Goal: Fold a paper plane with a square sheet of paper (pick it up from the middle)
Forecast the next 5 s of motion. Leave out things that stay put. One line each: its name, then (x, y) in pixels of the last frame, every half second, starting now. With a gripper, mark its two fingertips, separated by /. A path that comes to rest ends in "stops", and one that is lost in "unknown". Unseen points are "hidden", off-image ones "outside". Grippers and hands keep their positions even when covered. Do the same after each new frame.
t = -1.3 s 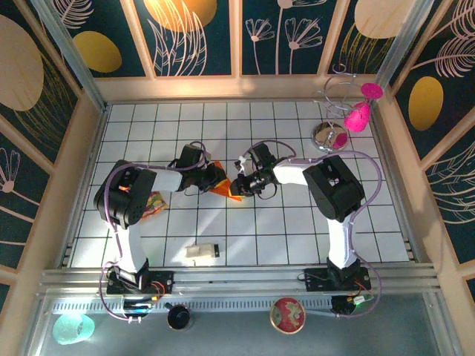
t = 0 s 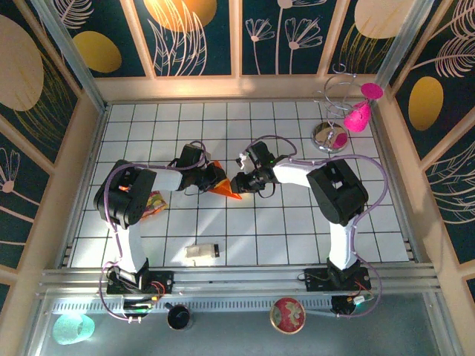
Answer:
robot's left gripper: (223, 180)/(226, 178) (223, 180)/(226, 178) (223, 180)/(225, 178) (223, 180)/(225, 178) (223, 180)/(225, 178) (223, 180)/(225, 178) (223, 180)/(225, 178) (219, 174)/(221, 172) (211, 170)/(213, 168) (205, 170)/(207, 168) (194, 161)/(196, 159)
robot's right gripper: (231, 191)/(237, 190) (233, 191)/(237, 191) (234, 191)/(238, 191) (235, 192)/(238, 191) (229, 181)/(232, 181) (227, 188)/(227, 188) stops

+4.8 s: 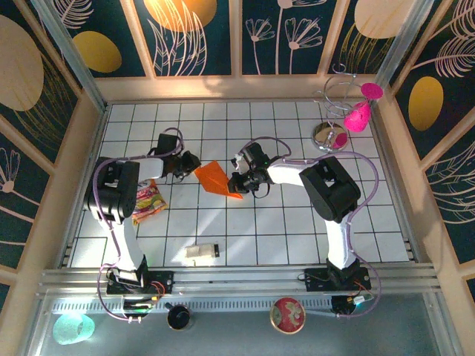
robot's left gripper: (196, 166)/(199, 165) (217, 164)/(219, 163) (219, 176)/(221, 175) (218, 176)/(220, 175) (218, 176)/(220, 175) (218, 176)/(220, 175) (218, 176)/(220, 175) (225, 181)/(227, 180) (223, 183)/(224, 182) (201, 170)/(202, 169) (182, 162)/(185, 158)
robot's right gripper: (229, 191)/(229, 191) (229, 191)/(229, 191) (229, 191)/(229, 191) (234, 193)/(234, 193) (244, 200)/(244, 200) (229, 184)/(229, 184) (232, 189)/(232, 189) (232, 189)/(232, 189) (233, 190)/(233, 190) (233, 190)/(233, 190) (230, 183)/(233, 184)

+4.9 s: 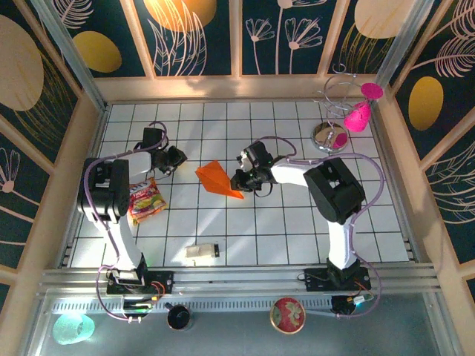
orange paper plane: (216, 179) (216, 179) (215, 178) (217, 168) (220, 149) (220, 142) (221, 141) (220, 141) (212, 140) (197, 143) (203, 153)
robot's left gripper: (182, 162)/(184, 160) (188, 172)/(194, 164) (191, 174)/(197, 165) (194, 169)/(200, 159) (214, 156)/(216, 148) (223, 152)/(224, 147) (225, 149)/(225, 147) (225, 148)/(225, 147) (216, 141)/(216, 141) (200, 152)/(202, 152) (201, 163)/(203, 164)
robot's right gripper: (231, 188)/(233, 188) (223, 168)/(229, 168) (221, 174)/(225, 174) (223, 166)/(223, 166) (230, 141)/(230, 141) (228, 137)/(228, 137) (228, 138)/(228, 138) (231, 137)/(234, 140) (255, 132)/(261, 136) (273, 141)/(280, 145) (278, 144)/(285, 148)

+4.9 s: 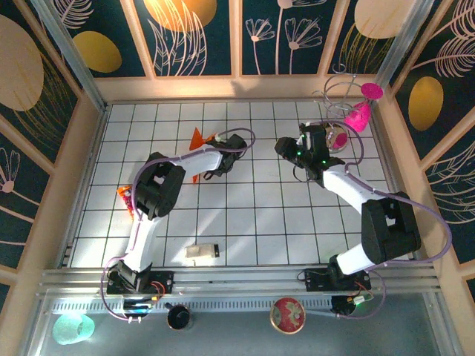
orange paper plane: (203, 152) (205, 155) (208, 159) (215, 161) (220, 161) (225, 166) (235, 174) (244, 182) stops
robot's left gripper: (200, 162)/(202, 162) (207, 166)/(211, 168) (212, 164)/(222, 165) (207, 160)/(220, 159) (218, 163)/(226, 161) (211, 163)/(217, 162) (217, 172)/(221, 171) (237, 187)/(240, 186) stops
robot's right gripper: (278, 144)/(285, 148) (278, 144)/(285, 149) (278, 144)/(285, 149) (268, 151)/(275, 155) (254, 156)/(261, 160) (242, 158)/(248, 163) (241, 162)/(247, 166) (260, 171)/(267, 177) (254, 184)/(261, 191) (252, 190)/(259, 196) (250, 187)/(254, 192)

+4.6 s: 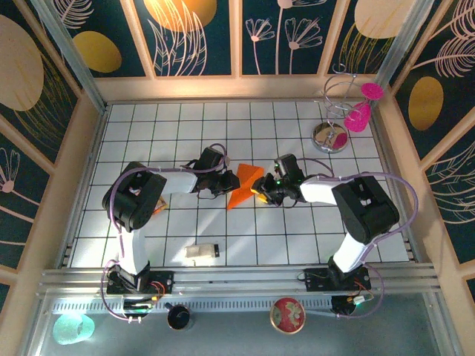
orange paper plane: (246, 183) (246, 183) (246, 183) (247, 177) (250, 170) (251, 170) (251, 170) (251, 170) (253, 174) (261, 179) (262, 179)
robot's left gripper: (237, 187)/(239, 187) (237, 187)/(239, 187) (236, 187)/(240, 185) (231, 168)/(239, 167) (240, 174)/(250, 180) (241, 179)/(249, 185) (244, 179)/(250, 184) (245, 181)/(249, 184) (248, 184)/(249, 185) (252, 192)/(253, 192) (254, 185)/(254, 185)
robot's right gripper: (252, 190)/(257, 195) (249, 185)/(253, 190) (249, 187)/(251, 190) (253, 182)/(253, 182) (254, 174)/(254, 174) (254, 173)/(254, 173) (253, 173)/(253, 173) (253, 175)/(254, 175) (264, 165)/(270, 175) (270, 163)/(277, 173) (273, 165)/(283, 173)

